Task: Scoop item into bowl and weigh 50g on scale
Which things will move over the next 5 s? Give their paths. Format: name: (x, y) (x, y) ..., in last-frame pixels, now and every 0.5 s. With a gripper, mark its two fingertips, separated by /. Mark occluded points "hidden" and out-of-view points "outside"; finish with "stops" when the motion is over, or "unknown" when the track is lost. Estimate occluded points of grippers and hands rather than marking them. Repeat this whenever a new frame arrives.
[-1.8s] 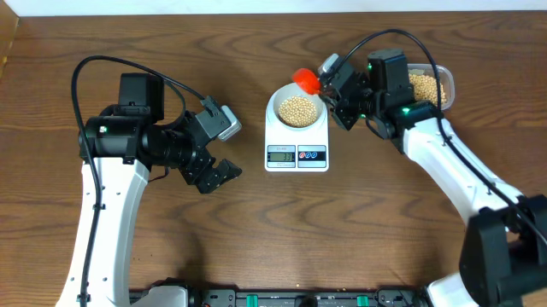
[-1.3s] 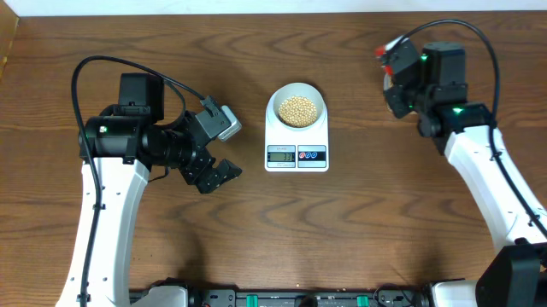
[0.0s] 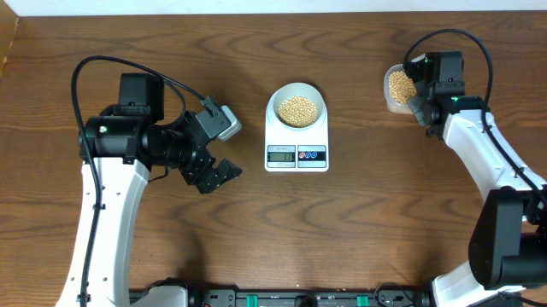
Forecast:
red plastic scoop: hidden hidden (410, 88) (419, 90) (422, 90) (426, 90) (432, 90) (428, 81) (405, 72) (364, 72) (333, 77)
robot's right gripper: (437, 97)/(437, 97) (428, 107)/(428, 107) (413, 107)/(413, 107) (417, 106)/(417, 106) (427, 104)/(427, 104) (434, 103)/(434, 103) (442, 101)/(442, 101) (439, 93)/(439, 93) (414, 84)/(414, 84) (375, 83)/(375, 83) (347, 89)/(347, 89)

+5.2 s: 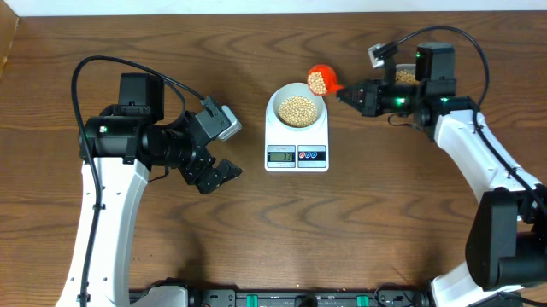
red plastic scoop: (324, 81) (314, 86) (317, 84) (317, 84) (317, 84) (316, 84) (314, 85) (312, 86) stops
robot's right gripper: (338, 93)/(338, 93) (329, 98)/(329, 98) (332, 97)/(332, 97) (332, 97)/(332, 97) (332, 97)/(332, 97) (332, 97)/(332, 97) (332, 97)/(332, 97) stops

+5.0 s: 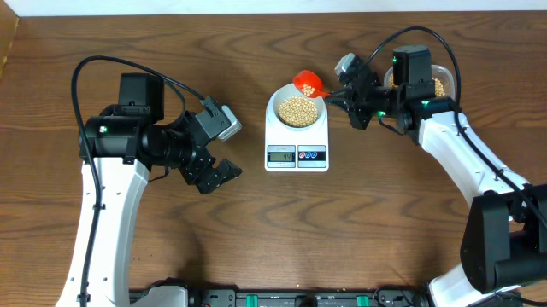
red plastic scoop: (309, 85) (308, 83) (307, 83) (308, 82) (307, 81) (306, 80) (328, 57) (403, 55) (435, 65) (437, 75) hidden
robot's right gripper: (327, 97)/(327, 97) (328, 96)/(328, 96) (324, 95)/(324, 95) (326, 93)/(326, 93) (324, 94)/(324, 94) (324, 92)/(324, 92) (346, 72)/(346, 72) (436, 65)/(436, 65) (433, 86)/(433, 86) (430, 90)/(430, 90) (429, 92)/(429, 92)

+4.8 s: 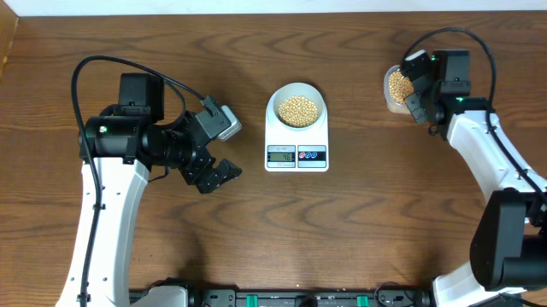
red plastic scoop: hidden hidden hidden hidden hidden (420, 84) (423, 86) (423, 88) (433, 89) (434, 86) (428, 77)
robot's right gripper: (426, 92)/(426, 92) (434, 93)/(434, 93) (434, 93)/(434, 93) (431, 100)/(431, 100) (421, 101)/(421, 101) (420, 101)/(420, 101) (419, 100)/(419, 100) (425, 101)/(425, 101) (438, 100)/(438, 100) (444, 98)/(444, 98) (440, 88)/(440, 88)

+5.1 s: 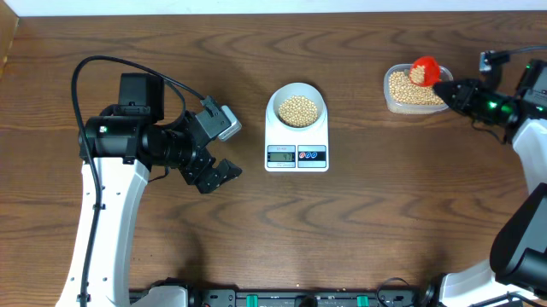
red plastic scoop: (426, 73) (365, 70) (334, 77) (311, 85) (310, 86) (309, 86) stops
robot's right gripper: (433, 85)/(433, 85) (375, 82)/(375, 82) (347, 89)/(347, 89) (326, 97)/(326, 97) (323, 99)/(323, 99) (326, 97)/(326, 97) (326, 97)/(326, 97) (325, 98)/(325, 98) stops

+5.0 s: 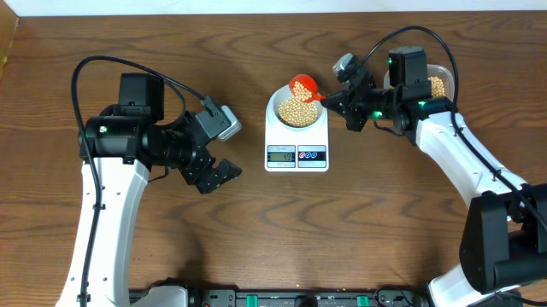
red plastic scoop: (305, 89) (305, 88) (305, 88) (305, 88) (305, 88) (306, 87) (342, 74) (393, 72) (428, 77) (434, 72) (429, 63)
robot's right gripper: (323, 101)/(323, 101) (323, 100)/(323, 100) (323, 100)/(323, 100) (323, 100)/(323, 100) (323, 100)/(323, 100) (323, 99)/(323, 99) (355, 86)/(355, 86) (408, 81)/(408, 81) (437, 92)/(437, 92) (442, 89)/(442, 89) (435, 81)/(435, 81)

